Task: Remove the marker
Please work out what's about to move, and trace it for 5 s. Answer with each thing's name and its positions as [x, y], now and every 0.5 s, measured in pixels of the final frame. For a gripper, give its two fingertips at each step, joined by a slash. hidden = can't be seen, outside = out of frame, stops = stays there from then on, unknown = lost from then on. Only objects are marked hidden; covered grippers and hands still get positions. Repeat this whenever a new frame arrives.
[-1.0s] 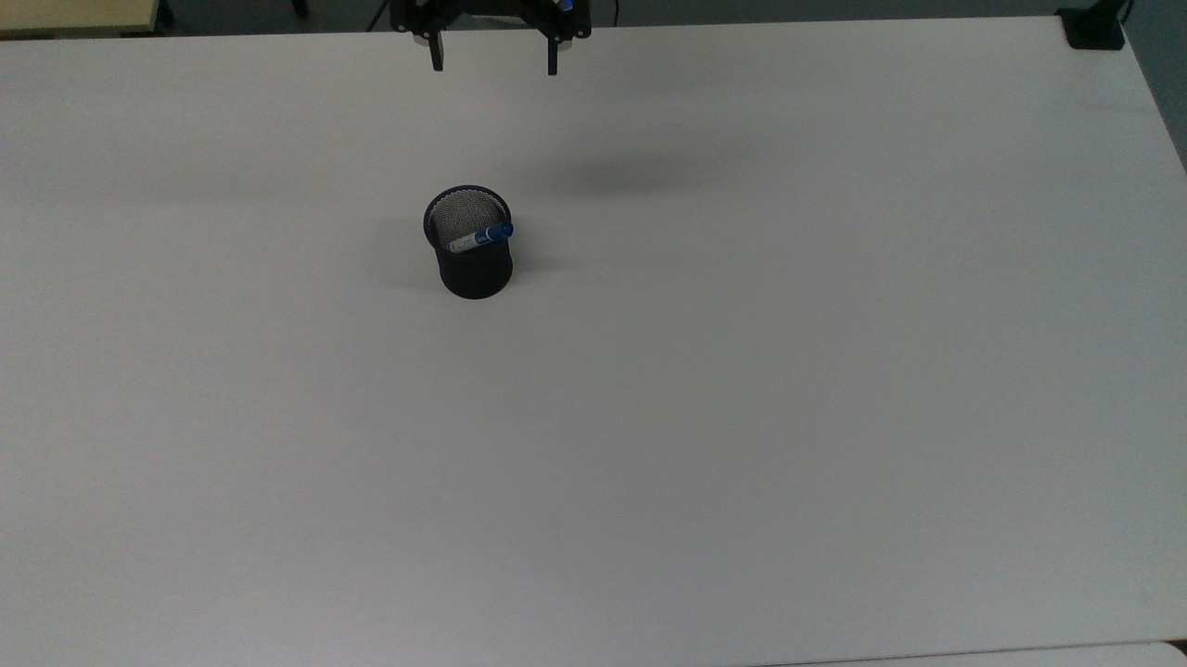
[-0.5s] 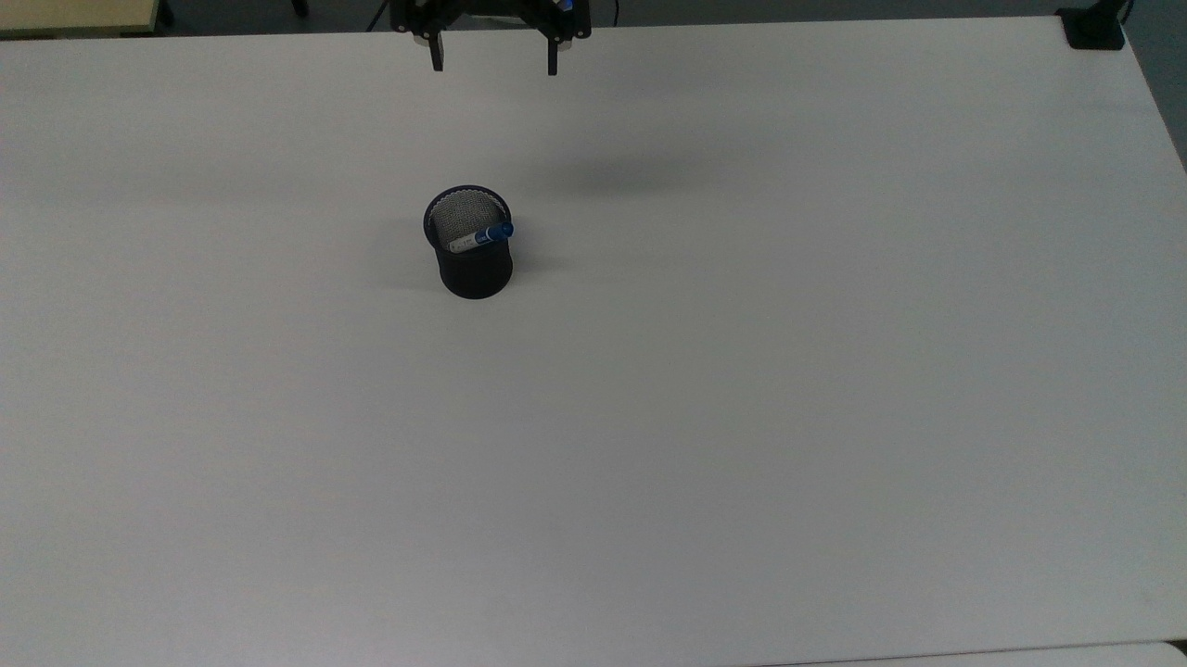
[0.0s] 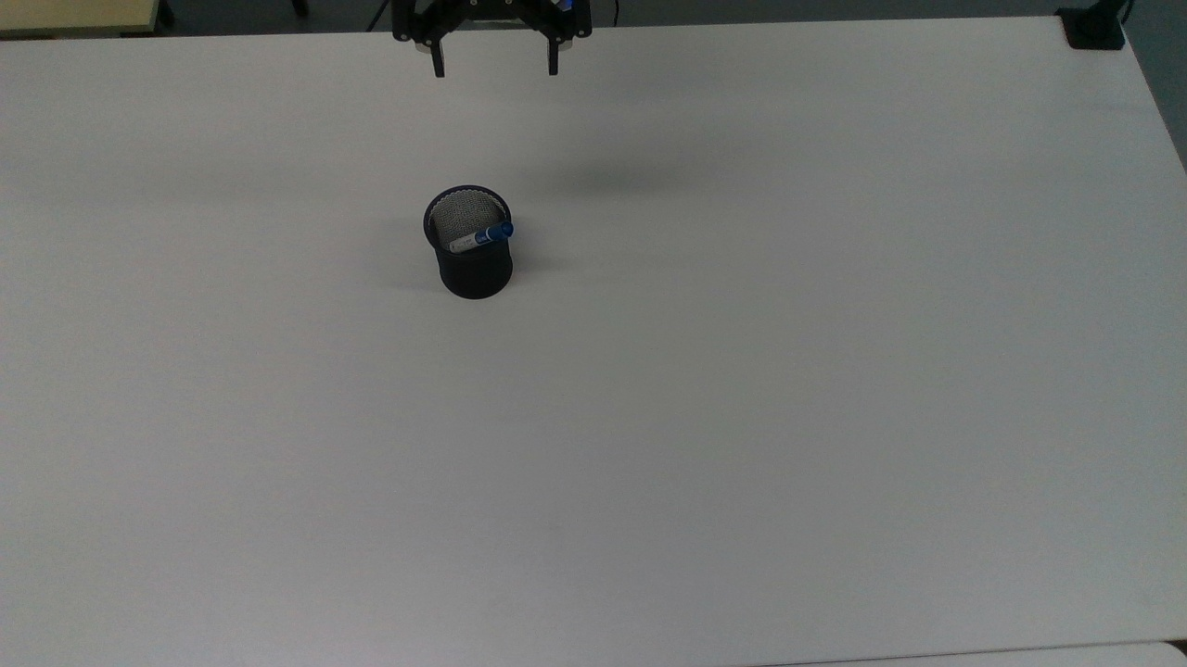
blue and white marker: [477, 241] [477, 241] [477, 241] [477, 240] [481, 238] [486, 235] [483, 229] [458, 169] [548, 131] [646, 155] [672, 216]
black mesh pen cup: [469, 241] [469, 241] [469, 241] [470, 240] [472, 238] [490, 229] [492, 228] [480, 228] stops
gripper: [446, 68]/[549, 67] [442, 108]/[533, 82] [450, 192]/[526, 162] [474, 227]/[518, 209] [488, 242]/[519, 229] [497, 240]/[511, 234] [487, 235]/[502, 229] [454, 168]/[471, 162] [546, 122]/[563, 117] [653, 158]/[669, 154] [683, 234]/[701, 231]

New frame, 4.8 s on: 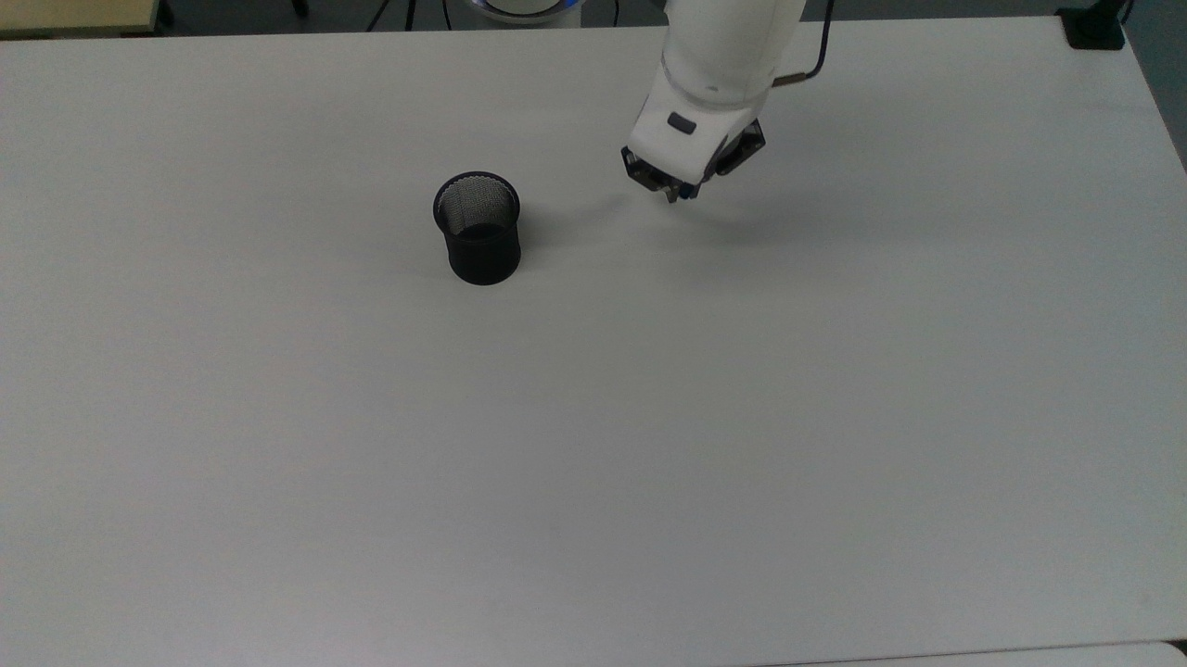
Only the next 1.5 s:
blue and white marker: [679, 183] [665, 253] [612, 275] [566, 281]
gripper: [676, 196]/[691, 193] [674, 251]/[705, 245] [621, 241]/[706, 230] [510, 113]/[609, 115]

